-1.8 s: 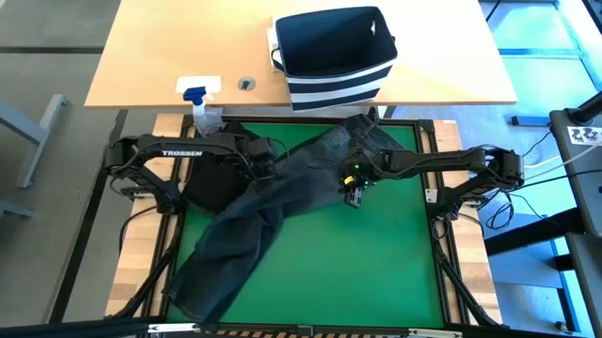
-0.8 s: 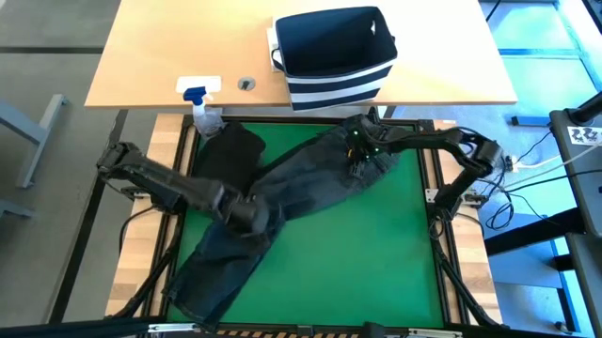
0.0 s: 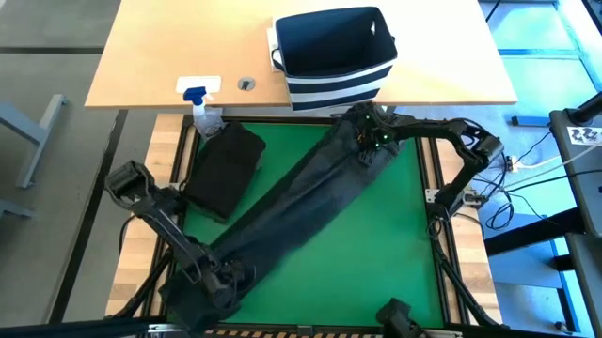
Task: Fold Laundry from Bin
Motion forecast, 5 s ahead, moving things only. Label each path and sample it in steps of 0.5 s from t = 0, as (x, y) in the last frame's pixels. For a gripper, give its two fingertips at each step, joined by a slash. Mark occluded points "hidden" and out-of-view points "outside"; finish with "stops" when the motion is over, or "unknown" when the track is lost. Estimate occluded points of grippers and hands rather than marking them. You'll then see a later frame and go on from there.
dark blue jeans: (280, 212) (281, 212) (281, 212) (282, 212) (282, 212) (282, 212) (282, 212) (282, 212) (284, 213) (287, 214) (305, 215)
robot's left gripper: (223, 300)/(226, 306) (217, 305)/(219, 310) (226, 286)/(228, 291) (219, 290)/(222, 295) (215, 295)/(218, 300) (229, 287)/(231, 293) (234, 279)/(235, 286) (195, 297)/(190, 307) (199, 294)/(195, 305) (212, 294)/(210, 305) (243, 312)/(242, 321)
robot's right gripper: (362, 156)/(365, 149) (369, 140)/(373, 133) (347, 144)/(349, 138) (331, 145)/(335, 138) (339, 123)/(345, 117) (324, 139)/(326, 131) (312, 201)/(312, 190) (279, 266)/(280, 248) (287, 239)/(298, 225) (291, 219)/(297, 204) (322, 216)/(320, 199)

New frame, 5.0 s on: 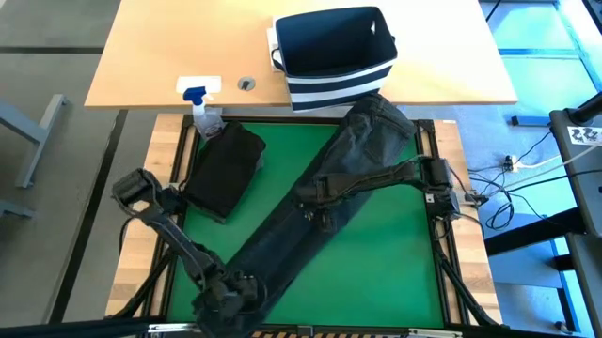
robot's left gripper: (243, 312)/(242, 321) (202, 312)/(197, 323) (190, 317)/(182, 328) (191, 315)/(183, 326) (194, 314)/(186, 325) (204, 308)/(197, 319) (215, 298)/(209, 310) (220, 309)/(212, 322) (220, 306)/(213, 316) (214, 309)/(214, 310) (231, 301)/(230, 303)
robot's right gripper: (322, 216)/(320, 199) (286, 280)/(283, 259) (256, 331)/(256, 307) (263, 322)/(260, 302) (268, 310)/(265, 299) (268, 303)/(268, 301) (271, 279)/(271, 278) (270, 280)/(270, 279) (269, 281)/(269, 279) (266, 297)/(267, 287) outside/(259, 320)

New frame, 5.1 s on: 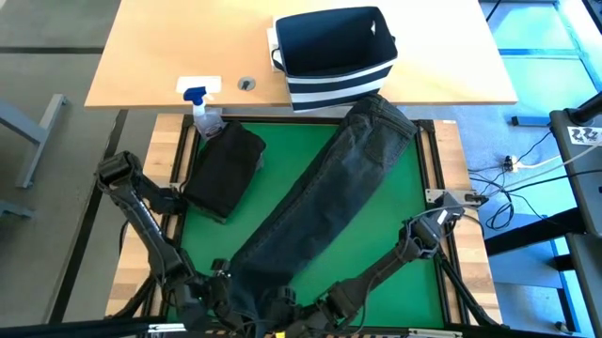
robot's left gripper: (230, 302)/(229, 304) (222, 305)/(221, 307) (203, 313)/(198, 321) (202, 318)/(190, 330) (209, 313)/(199, 324) (211, 309)/(202, 319) (213, 313)/(213, 314) (234, 292)/(233, 293) (241, 287)/(240, 289) (238, 293)/(237, 294) (241, 295)/(240, 297)
robot's right gripper: outside/(261, 318) outside/(253, 322) (257, 336)/(260, 317) (257, 332)/(261, 313) (255, 328)/(260, 309) (255, 328)/(260, 309) (254, 325)/(259, 307) (263, 326)/(267, 307) (256, 330)/(260, 311) (261, 328)/(265, 310) outside/(264, 331)

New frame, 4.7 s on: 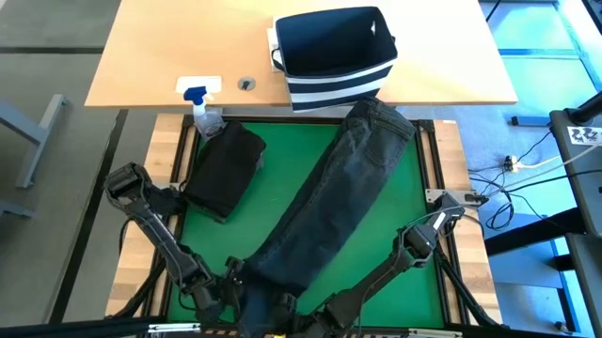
robot's left gripper: (239, 295)/(238, 297) (241, 294)/(241, 296) (249, 288)/(248, 290) (256, 280)/(255, 282) (256, 280)/(255, 282) (257, 282)/(256, 284) (257, 285)/(256, 287) (242, 291)/(240, 294) (220, 270)/(214, 279) (224, 287)/(217, 295) (232, 271)/(227, 278)
robot's right gripper: outside/(262, 324) outside/(264, 329) (263, 325)/(268, 305) (262, 328)/(267, 310) (265, 323)/(268, 305) (265, 315)/(267, 307) (265, 315)/(265, 314) (262, 314)/(262, 314) stops

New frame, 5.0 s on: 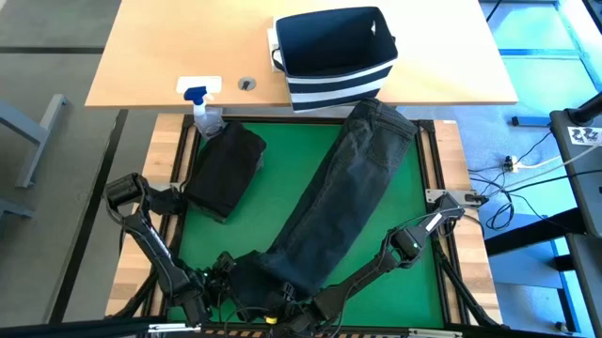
dark blue jeans: (323, 214) (323, 214) (316, 217) (306, 221) (314, 213) (322, 205) (329, 198) (328, 198) (328, 198) (331, 196) (337, 192)
robot's left gripper: (232, 271)/(227, 278) (234, 274)/(234, 275) (209, 288)/(209, 288) (177, 316)/(177, 316) (185, 308)/(185, 309) (218, 259)/(218, 259) (268, 204)/(268, 204) (284, 188)/(284, 188) (284, 189)/(284, 190) (285, 189)/(285, 189) (290, 187)/(290, 188)
robot's right gripper: (259, 313)/(259, 313) (259, 314)/(259, 314) (255, 313)/(255, 313) (247, 329)/(247, 329) (251, 321)/(251, 321) (287, 275)/(287, 275) (330, 224)/(330, 224) (371, 202)/(372, 202) (339, 237)/(346, 223) (326, 231)/(333, 214) (330, 214)/(330, 212)

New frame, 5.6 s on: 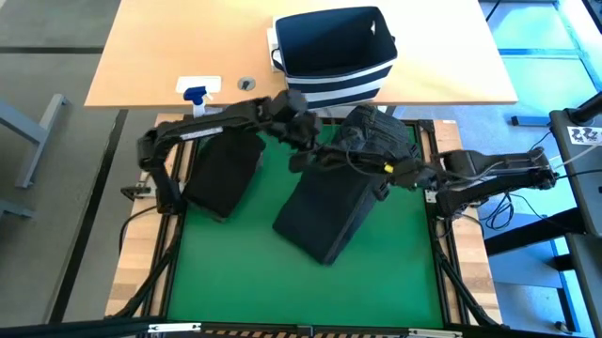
dark blue jeans: (344, 186) (347, 180) (353, 173) (354, 171) (354, 171) (354, 171) (354, 187) (357, 191) stops
robot's left gripper: (325, 154)/(325, 154) (346, 126)/(346, 127) (355, 115)/(356, 115) (351, 105)/(353, 111) (339, 121)/(340, 128) (321, 169)/(321, 176) (305, 215)/(306, 222) (334, 237)/(333, 246) (329, 228)/(329, 237) stops
robot's right gripper: (371, 165)/(372, 164) (389, 140)/(391, 139) (396, 129)/(398, 128) (392, 129)/(401, 127) (387, 132)/(401, 127) (350, 179)/(359, 171) (365, 229)/(369, 217) (360, 270)/(361, 257) (354, 262)/(354, 261) (370, 268)/(370, 268) (356, 267)/(356, 267)

